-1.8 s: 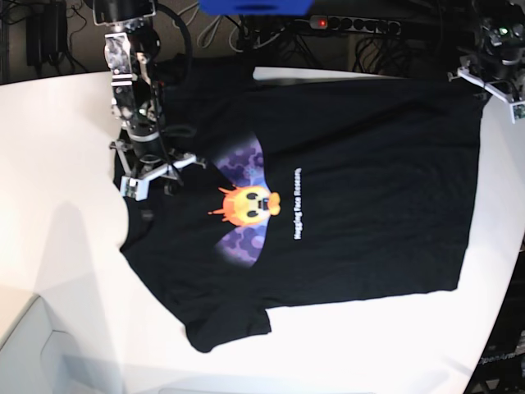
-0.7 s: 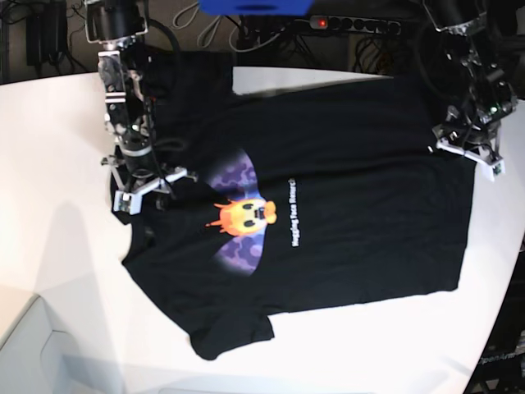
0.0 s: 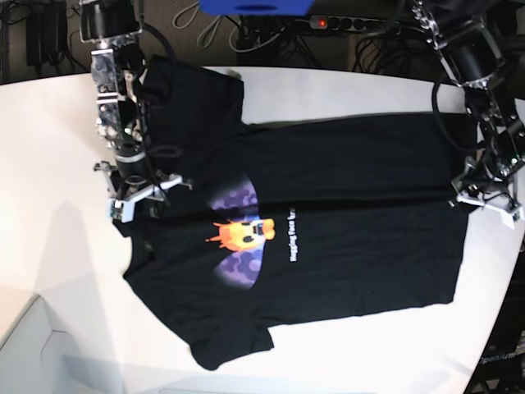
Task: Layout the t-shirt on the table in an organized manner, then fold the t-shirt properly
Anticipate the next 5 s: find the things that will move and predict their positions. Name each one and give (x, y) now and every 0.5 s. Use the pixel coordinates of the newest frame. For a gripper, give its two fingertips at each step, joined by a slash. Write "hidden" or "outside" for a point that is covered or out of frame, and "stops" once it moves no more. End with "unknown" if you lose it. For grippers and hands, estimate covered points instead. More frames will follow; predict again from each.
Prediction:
black t-shirt: (284, 213) (284, 213) (284, 213) (284, 213) (284, 213) (284, 213) (284, 213) (284, 211) (287, 226) (285, 252) (281, 288)
robot's left gripper: (478, 196)/(460, 207) (490, 145)/(469, 159) (487, 122)/(462, 138) (478, 119)/(462, 130) (468, 133)/(465, 135) (466, 135)/(465, 136) (466, 135)/(466, 135) (466, 130)/(465, 131) (497, 157)/(496, 158) (522, 227)/(521, 227) outside
robot's right gripper: (160, 218)/(144, 214) (161, 158)/(141, 155) (167, 138)/(134, 133) (165, 134)/(133, 129) (147, 129)/(115, 123) (150, 114)/(119, 108) (175, 102)/(143, 99) (161, 95)/(159, 95) (134, 143)/(132, 143) (106, 217)/(104, 216) (81, 322)/(79, 322)

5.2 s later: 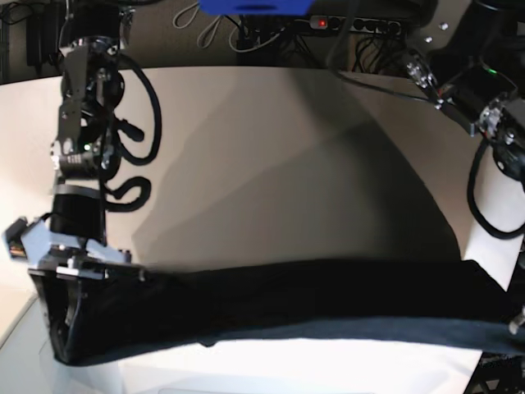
black t-shirt: (281, 305) (285, 305) (289, 273) (290, 263) (276, 264) (267, 264) (265, 264) (264, 264) (264, 264) (265, 257) (266, 240)
robot's left gripper: outside outside outside (478, 338)/(477, 339) (435, 354)/(416, 362) (483, 285)/(464, 296) (472, 216)/(445, 228) (460, 209)/(435, 221) (435, 224)/(433, 224) (435, 212)/(433, 212) (484, 239)/(483, 239)
robot's right gripper: (66, 353)/(64, 352) outside outside (116, 382)/(115, 382) (147, 384)/(137, 380) (130, 319)/(108, 312) (117, 249)/(94, 243) (116, 198)/(94, 193) (132, 176)/(111, 170) (130, 189)/(128, 189) (102, 211)/(100, 211)

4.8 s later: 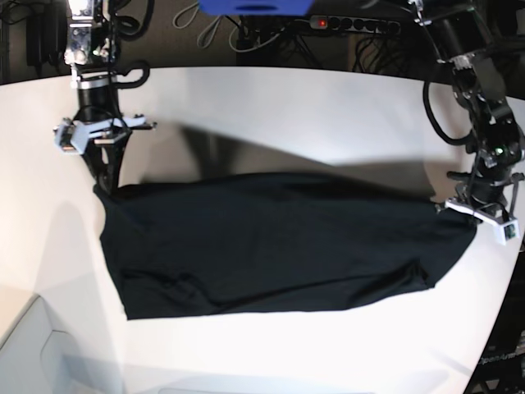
black t-shirt: (269, 243) (261, 235) (261, 235) (258, 234) (258, 234) (257, 231) (256, 224) (260, 211) (262, 199) (262, 196) (255, 199)
robot's left gripper: (470, 226)/(468, 227) (461, 236)/(460, 237) (467, 220)/(451, 228) (471, 221)/(454, 230) (470, 222)/(453, 230) (473, 219)/(456, 228) (493, 221)/(476, 232) (508, 174)/(491, 185) (465, 151)/(449, 161) (453, 148)/(438, 157) (451, 182)/(450, 183)
robot's right gripper: (114, 192)/(111, 192) (117, 246)/(115, 246) (118, 231)/(96, 227) (151, 186)/(127, 181) (167, 172)/(144, 168) (158, 193)/(157, 193) (138, 178)/(137, 178) (129, 136)/(127, 136) (127, 102)/(126, 101) stops

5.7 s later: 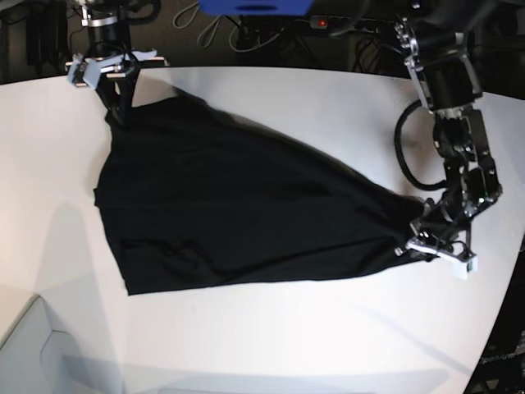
black t-shirt: (243, 204) (244, 206) (244, 207) (244, 207) (244, 207) (244, 210) (254, 203) (269, 189) (284, 174) (284, 167) (284, 163)
robot's left gripper: (413, 254)/(411, 255) (400, 277)/(373, 290) (420, 251)/(393, 263) (416, 244)/(390, 257) (400, 253)/(392, 257) (396, 253)/(396, 254) (455, 194)/(455, 195) (477, 121)/(476, 121) (468, 115)/(468, 116) (470, 131)/(470, 132) (467, 123)/(465, 127)
robot's right gripper: (125, 123)/(124, 123) (127, 138)/(125, 138) (127, 146)/(126, 146) (127, 146)/(126, 146) (127, 147)/(126, 147) (124, 152)/(122, 152) (115, 144)/(113, 144) (116, 132)/(115, 132) (122, 92)/(120, 92) (144, 57)/(142, 57) (186, 28)/(171, 32)

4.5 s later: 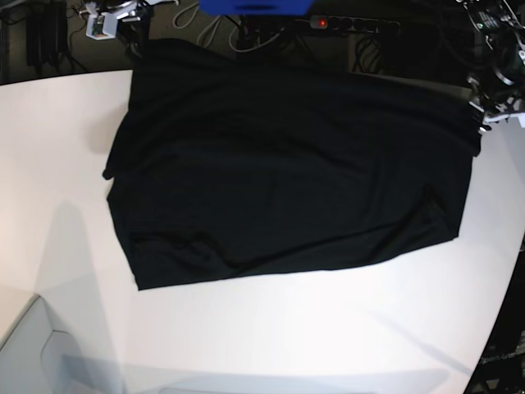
robot's left gripper: (470, 131)/(470, 132) (467, 123)/(465, 127) (484, 104)/(481, 117) (482, 180)/(475, 192) (446, 168)/(437, 179) (456, 165)/(446, 176) (447, 193)/(415, 211) (437, 196)/(408, 211) (431, 208)/(418, 215) (421, 215)/(420, 216) (433, 282)/(432, 283)
robot's right gripper: (144, 57)/(142, 57) (186, 28)/(171, 32) (128, 50)/(109, 48) (112, 131)/(93, 131) (162, 184)/(146, 185) (163, 143)/(148, 143) (163, 143)/(148, 143) (163, 147)/(148, 148) (163, 149)/(148, 149) stops

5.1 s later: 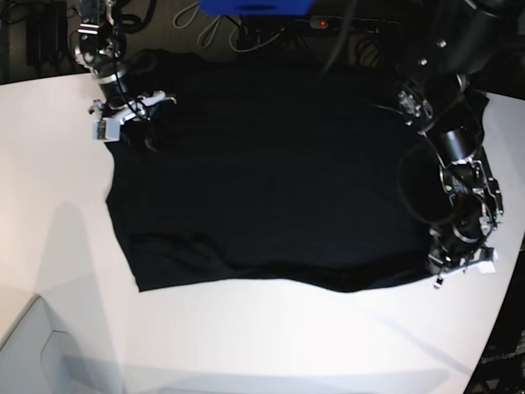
black t-shirt: (287, 170) (284, 170) (284, 170) (284, 170) (285, 171) (289, 171) (293, 169) (299, 166) (303, 162) stops
robot's left gripper: (433, 276)/(433, 277) (457, 290)/(451, 315) (444, 239)/(436, 262) (420, 210)/(415, 216) (419, 208)/(418, 209) (426, 206)/(425, 207) (432, 204)/(431, 204) stops
robot's right gripper: (159, 149)/(144, 150) (152, 147)/(137, 149) (152, 188)/(136, 189) (201, 232)/(186, 237) (224, 249)/(210, 255) (105, 300)/(89, 300) (132, 273)/(115, 276) (171, 213)/(155, 218) (183, 163)/(166, 171) (191, 209)/(179, 215) (159, 241)/(148, 245)

